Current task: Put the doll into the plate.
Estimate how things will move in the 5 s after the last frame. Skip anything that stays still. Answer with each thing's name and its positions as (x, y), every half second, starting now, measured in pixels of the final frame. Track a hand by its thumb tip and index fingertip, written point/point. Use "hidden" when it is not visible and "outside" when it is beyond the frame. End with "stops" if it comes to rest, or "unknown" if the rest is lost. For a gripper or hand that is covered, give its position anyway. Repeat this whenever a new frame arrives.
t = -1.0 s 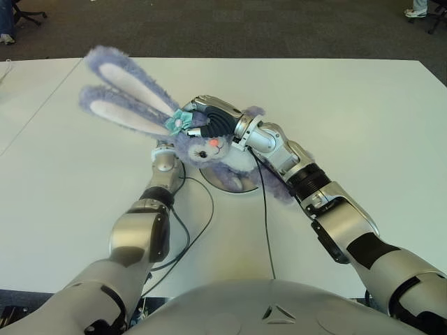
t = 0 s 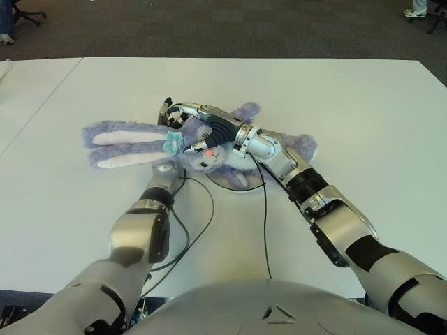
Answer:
right robot hand: (184, 151)/(168, 110) (184, 150)/(169, 109) (185, 149)/(170, 105) (187, 133)/(172, 85) (194, 111)/(181, 58) (203, 83)/(195, 26) (220, 49)/(217, 1) (267, 1)/(270, 0) (310, 0)/(318, 0) (348, 2)/(365, 0) (357, 15)/(372, 1)

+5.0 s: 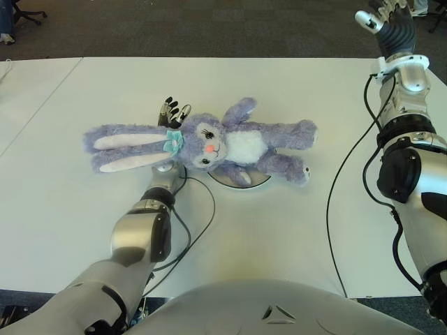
right robot hand: (357, 15)/(372, 1) (335, 59)/(350, 46) (321, 79)/(334, 71) (314, 88)/(326, 82) (307, 95)/(318, 91) (302, 100)/(312, 97) (300, 103)/(311, 101) (297, 106)/(309, 101) (294, 108)/(308, 103) (284, 113)/(303, 103) (276, 118)/(299, 104)

